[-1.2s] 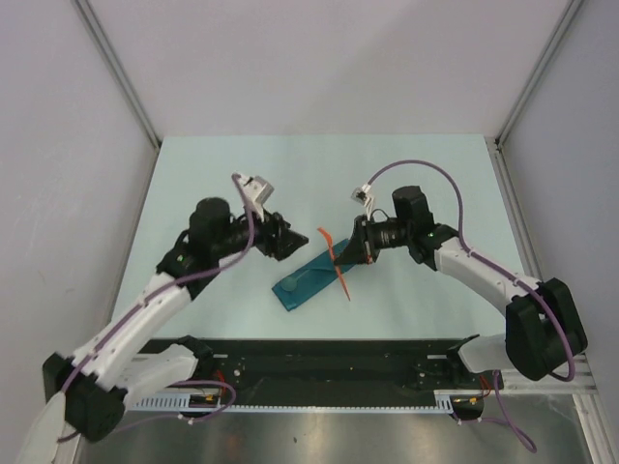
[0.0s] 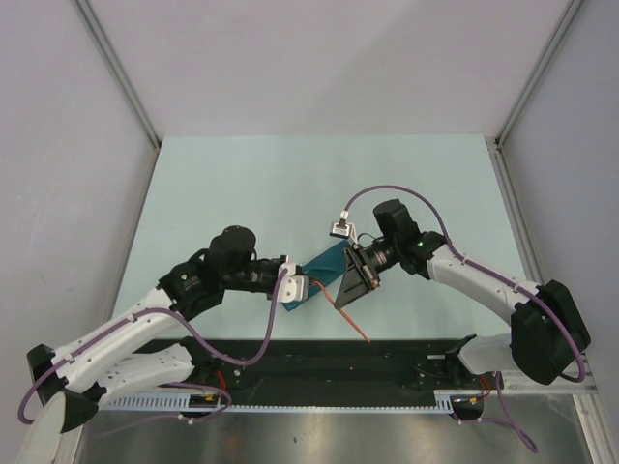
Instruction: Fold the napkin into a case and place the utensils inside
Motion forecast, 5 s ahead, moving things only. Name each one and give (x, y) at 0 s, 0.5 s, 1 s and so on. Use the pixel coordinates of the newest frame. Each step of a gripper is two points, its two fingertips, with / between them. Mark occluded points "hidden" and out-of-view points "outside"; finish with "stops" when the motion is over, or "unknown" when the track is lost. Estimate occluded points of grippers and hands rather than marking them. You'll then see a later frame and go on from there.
orange plastic fork: (339, 309) (344, 298) (313, 288) (304, 284) (304, 285) (306, 287) (307, 288) (312, 283) (317, 275) stops
robot's left gripper: (318, 282)/(318, 282) (312, 290)/(312, 290) (288, 304)/(288, 304) (282, 304)/(282, 304) (286, 303)/(286, 303) (286, 309)/(286, 309) (289, 309)/(289, 309) (293, 301)/(293, 301) (300, 290)/(300, 290) (293, 299)/(307, 281) (278, 294)/(298, 275)
robot's right gripper: (335, 306)/(335, 306) (394, 220)/(405, 225) (383, 231)/(397, 237) (377, 238)/(391, 242) (378, 240)/(393, 243) (378, 240)/(393, 243) (378, 241)/(392, 244) (378, 241)/(393, 244) (378, 242)/(392, 245) (378, 242)/(392, 246) (382, 252)/(403, 254)

